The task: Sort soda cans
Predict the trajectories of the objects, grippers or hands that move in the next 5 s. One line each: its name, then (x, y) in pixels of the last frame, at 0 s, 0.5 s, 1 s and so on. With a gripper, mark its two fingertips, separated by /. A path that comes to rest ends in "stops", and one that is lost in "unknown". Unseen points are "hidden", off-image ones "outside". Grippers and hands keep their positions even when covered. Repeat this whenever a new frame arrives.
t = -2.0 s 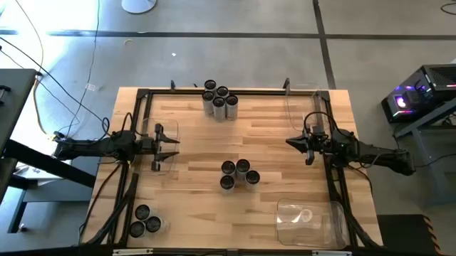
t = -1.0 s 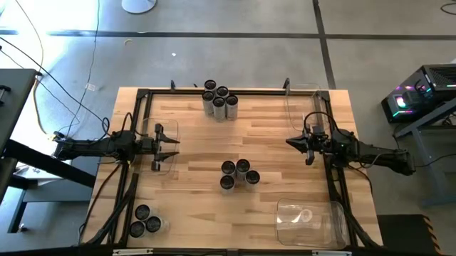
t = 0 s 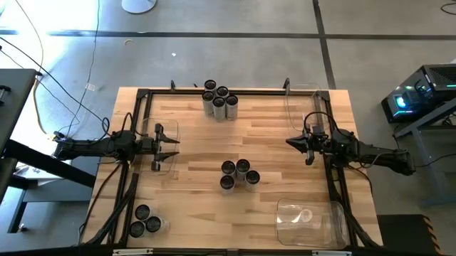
robot's right gripper: (286, 141)/(286, 141) (286, 138)/(286, 138) (303, 134)/(303, 134) (279, 146)/(278, 142) (265, 164)/(263, 147) (252, 177)/(255, 161) (250, 185)/(253, 169) (256, 185)/(256, 169) (258, 191)/(258, 175) (263, 207)/(260, 192) (258, 200)/(255, 182)

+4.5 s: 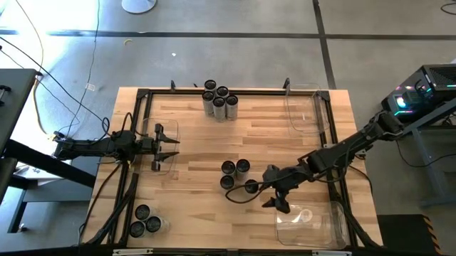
silver can with black top: (251, 188) (251, 188) (251, 189) (251, 192) (252, 191) (252, 191) (252, 190) (278, 198) (292, 208) (291, 209) (288, 208)
robot's right gripper: (263, 207)/(260, 192) (258, 200)/(255, 182) (256, 192)/(253, 175) (250, 198)/(245, 182) (251, 191)/(248, 174) (251, 198)/(249, 181) (249, 197)/(248, 185) (279, 204)/(278, 189) (294, 223)/(296, 209) (288, 214)/(292, 202) (283, 214)/(287, 202)

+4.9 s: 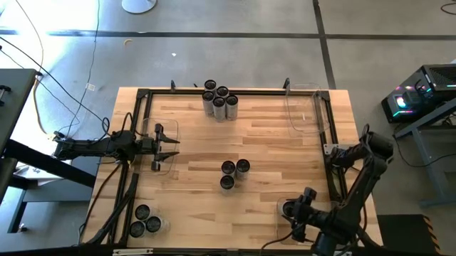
silver can with black top: (242, 170) (242, 170) (242, 170) (242, 170) (242, 170) (242, 170) (242, 170) (242, 170) (242, 170) (245, 167) (261, 156)
robot's right gripper: (283, 214)/(287, 202) (282, 213)/(286, 200) (280, 209)/(286, 193) (280, 205)/(287, 187) (258, 180)/(259, 162) (238, 174)/(237, 156) (243, 176)/(243, 160) (240, 176)/(241, 159) (240, 176)/(240, 160) (241, 170)/(242, 158) (262, 149)/(269, 141)

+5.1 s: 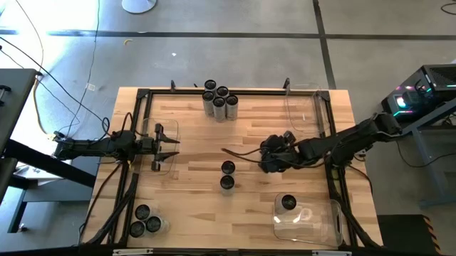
robot's right gripper: (261, 150)/(268, 142) (261, 153)/(270, 143) (264, 151)/(273, 141) (273, 154)/(280, 144) (278, 148)/(283, 137) (275, 154)/(278, 147) (278, 150)/(281, 143) (275, 150)/(277, 143) (278, 154)/(281, 147) (274, 159)/(276, 152) (278, 148)/(282, 141)

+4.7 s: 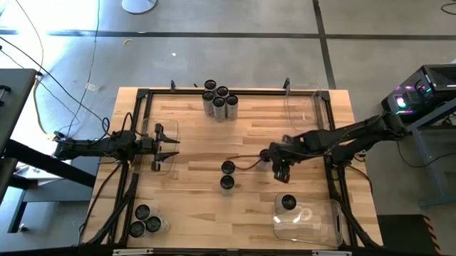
silver can with black top: (264, 159) (263, 160) (263, 160) (262, 163) (262, 163) (261, 164) (260, 166) stops
robot's right gripper: (274, 166)/(275, 159) (274, 152)/(278, 145) (274, 152)/(277, 145) (272, 164)/(273, 159) (271, 151)/(273, 146) (268, 178)/(269, 173) (270, 155)/(272, 150) (273, 172)/(274, 167) (269, 169)/(273, 159) (257, 174)/(258, 158) (254, 173)/(256, 158)

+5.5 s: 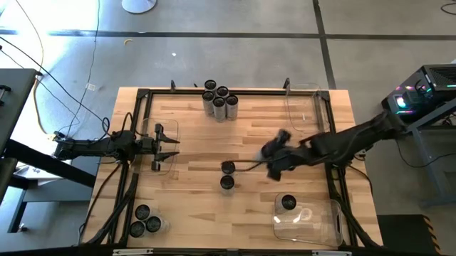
silver can with black top: (265, 154) (306, 124) (308, 117) (307, 114) (310, 117) (309, 116) (300, 107) (293, 99) (293, 97) stops
robot's right gripper: (262, 157)/(266, 145) (303, 116)/(313, 108) (300, 112)/(309, 106) (300, 106)/(309, 101) (308, 114)/(317, 109) (307, 114)/(317, 109) (295, 96)/(304, 91) (290, 94)/(299, 90) (289, 93)/(300, 88) (293, 83)/(306, 77) (264, 121)/(268, 108)

